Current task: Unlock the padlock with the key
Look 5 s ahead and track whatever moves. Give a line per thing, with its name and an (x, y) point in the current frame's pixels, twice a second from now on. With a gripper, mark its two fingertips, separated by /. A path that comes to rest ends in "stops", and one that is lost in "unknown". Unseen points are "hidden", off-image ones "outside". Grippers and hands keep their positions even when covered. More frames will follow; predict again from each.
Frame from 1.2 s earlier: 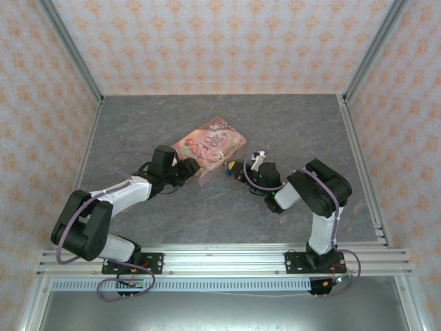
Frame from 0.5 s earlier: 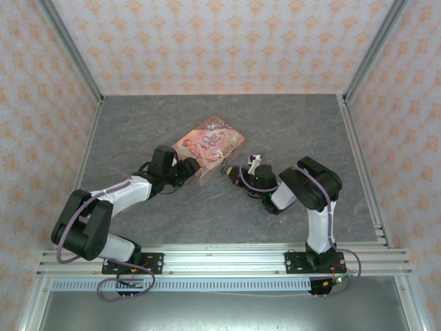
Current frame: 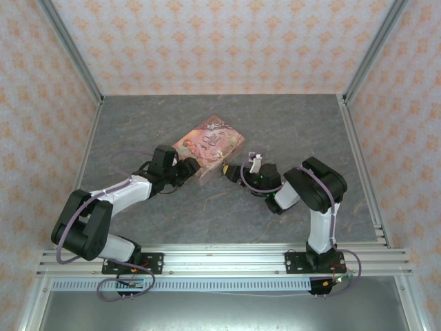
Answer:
pink printed box: (209, 148) (209, 148) (208, 148) (208, 148) (208, 148) (206, 148) (203, 147) (200, 147) stops
small blue padlock: (224, 169) (223, 168) (222, 169) (221, 170) (221, 170) (223, 169) (220, 169) (216, 169) (214, 169) stops
robot's left gripper: (190, 175)/(198, 167) (190, 175)/(198, 167) (189, 175)/(197, 167) (189, 174)/(197, 167) (188, 175)/(196, 167) (187, 175)/(195, 167) (185, 175)/(194, 167) (177, 172)/(185, 164) stops
robot's right gripper: (225, 167)/(234, 169) (220, 161)/(227, 161) (218, 164)/(223, 164) (222, 169)/(224, 169) (225, 168)/(225, 168) (226, 165)/(226, 165) (226, 158)/(227, 159) (222, 165)/(228, 166) (212, 162)/(218, 161) (208, 165)/(214, 164) (211, 167)/(213, 166)

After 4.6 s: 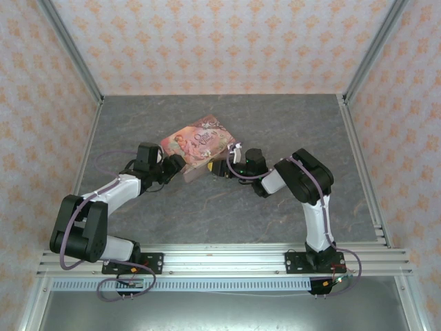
small blue padlock: (212, 169) (212, 170) (211, 169) (211, 167) (210, 166) (214, 164) (220, 162) (226, 166) (232, 178) (238, 189) (240, 194)
robot's left gripper: (176, 172)/(184, 164) (175, 172)/(183, 164) (175, 172)/(183, 164) (175, 172)/(183, 163) (173, 177)/(184, 165) (168, 184)/(182, 169) (164, 186)/(179, 171) (152, 177)/(170, 163) (149, 177)/(168, 163) (134, 160)/(156, 150) (124, 159)/(149, 153)
robot's right gripper: (209, 165)/(214, 165) (212, 167)/(214, 167) (214, 166)/(214, 166) (215, 161)/(216, 161) (214, 160)/(214, 160) (214, 158)/(215, 158) (217, 155)/(217, 155) (230, 161)/(230, 161) (237, 186)/(242, 187) (271, 154)/(290, 158) (301, 161)/(325, 168)

